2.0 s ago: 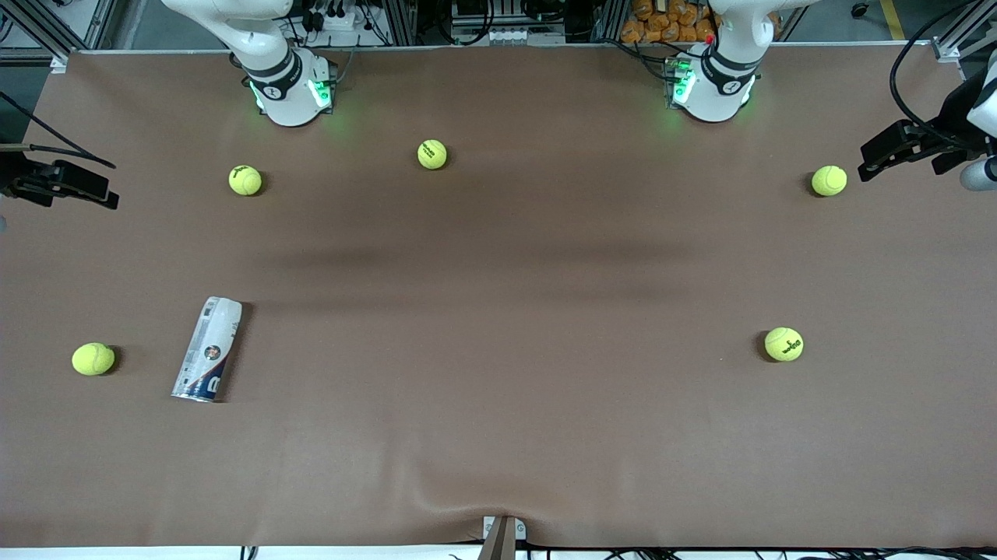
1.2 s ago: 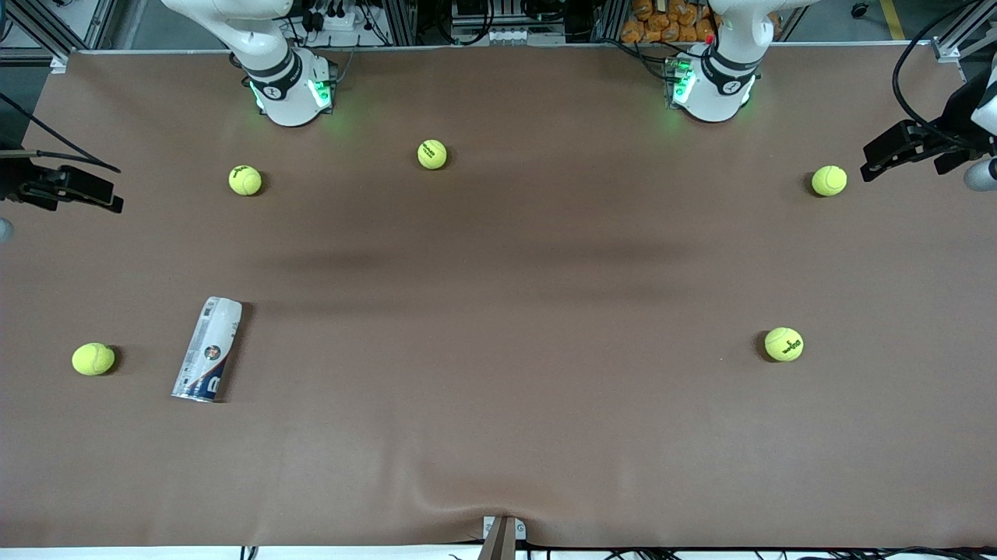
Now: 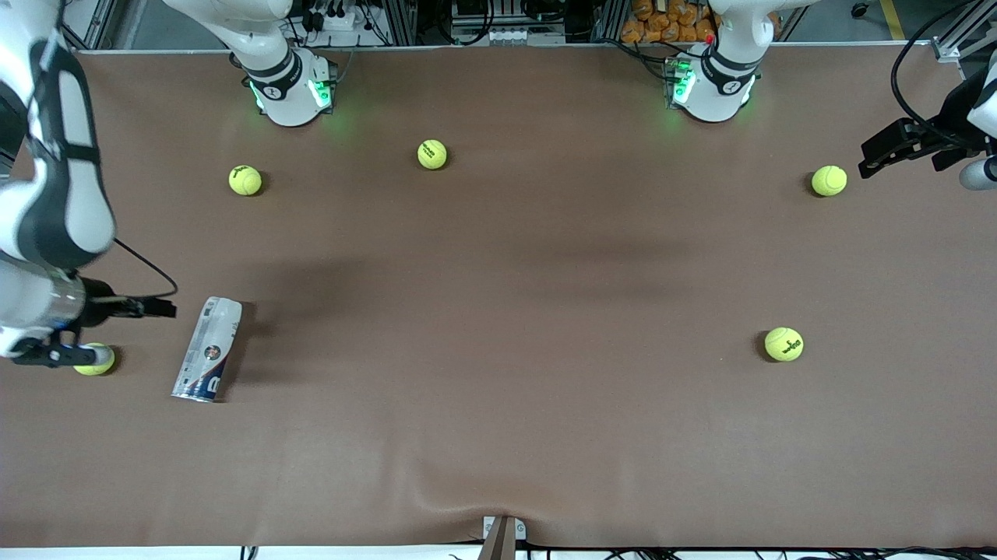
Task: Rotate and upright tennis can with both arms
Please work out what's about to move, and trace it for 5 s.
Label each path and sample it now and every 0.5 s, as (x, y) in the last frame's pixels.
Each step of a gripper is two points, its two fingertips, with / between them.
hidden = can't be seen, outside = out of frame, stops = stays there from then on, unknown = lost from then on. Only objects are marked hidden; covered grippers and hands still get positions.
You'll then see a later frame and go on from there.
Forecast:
white and blue tennis can: (207, 348) (207, 348) (203, 348) (202, 348) (225, 360) (345, 335) (468, 291) (507, 284) (514, 308) (517, 324) (517, 323)
robot's left gripper: (864, 173)/(931, 166) (863, 173)/(930, 166) (862, 174)/(929, 166) (862, 174)/(929, 166) (862, 174)/(929, 166) (862, 174)/(929, 167) (858, 180)/(923, 173) (824, 210)/(881, 205) (773, 244)/(814, 239) (718, 275)/(744, 266) (650, 313)/(662, 294)
robot's right gripper: (126, 311)/(172, 312) (170, 333)/(211, 334) (182, 340)/(221, 340) (187, 340)/(223, 341) (206, 356)/(235, 350) (317, 335)/(343, 310) (468, 298)/(476, 268) (500, 303)/(498, 276) (510, 311)/(506, 277) (479, 310)/(490, 273) (372, 317)/(404, 278)

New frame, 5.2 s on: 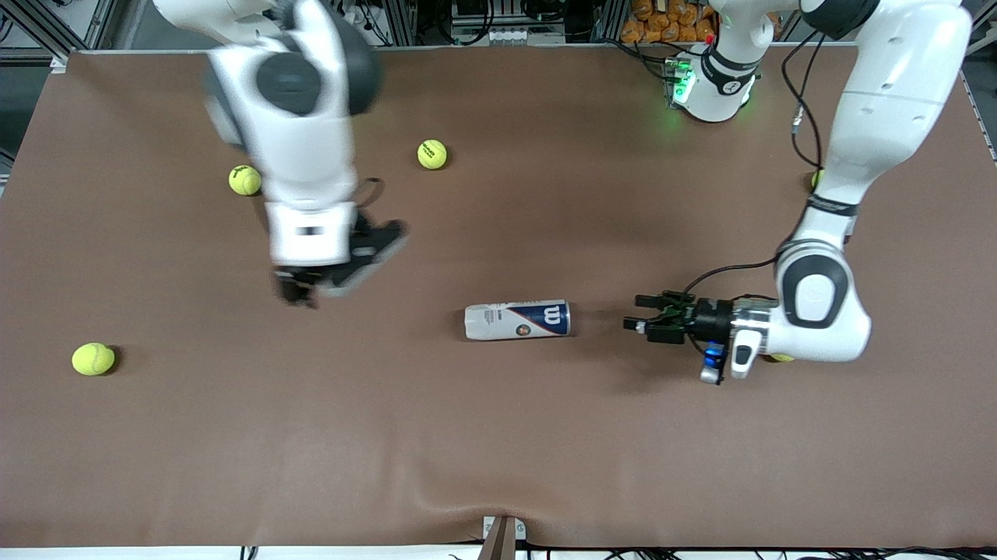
white and blue tennis can: (517, 320) (516, 304) (515, 282) (514, 278) (513, 286) (513, 293) (510, 297) (506, 300) (501, 317) (525, 317) (545, 314)
robot's left gripper: (624, 322)/(634, 301) (597, 326)/(604, 308) (584, 324)/(589, 308) (582, 316)/(587, 300) (582, 307)/(587, 292) (568, 306)/(571, 295) (542, 307)/(545, 298) (542, 313)/(542, 311) (545, 329)/(545, 328) (567, 334)/(568, 333) (568, 323)/(570, 322)
robot's right gripper: (306, 303)/(351, 267) (114, 276)/(180, 254) (58, 217)/(122, 210) (42, 194)/(106, 192) (44, 188)/(105, 192) (43, 187)/(104, 192) (41, 186)/(103, 190) stops

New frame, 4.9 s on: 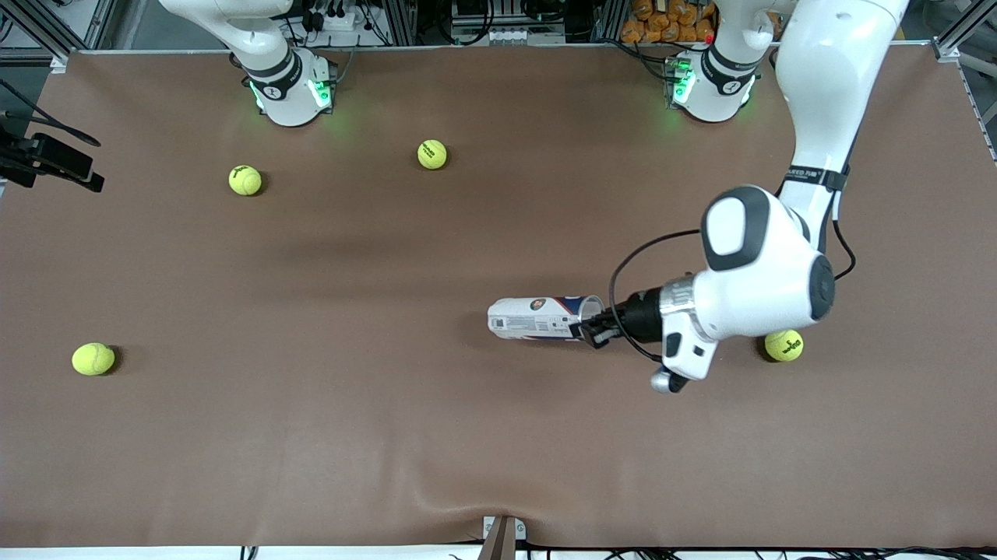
white and blue tennis can: (545, 319) (545, 300) (542, 294) (539, 288) stops
robot's left gripper: (572, 329)/(573, 328) (543, 302)/(546, 301) (527, 284)/(529, 283) (520, 288)/(540, 280) (508, 285)/(554, 267) (584, 289)/(633, 262) (704, 257)/(762, 231) (776, 228)/(838, 213) (799, 210)/(861, 198) (811, 208)/(874, 197) (832, 208)/(895, 198)

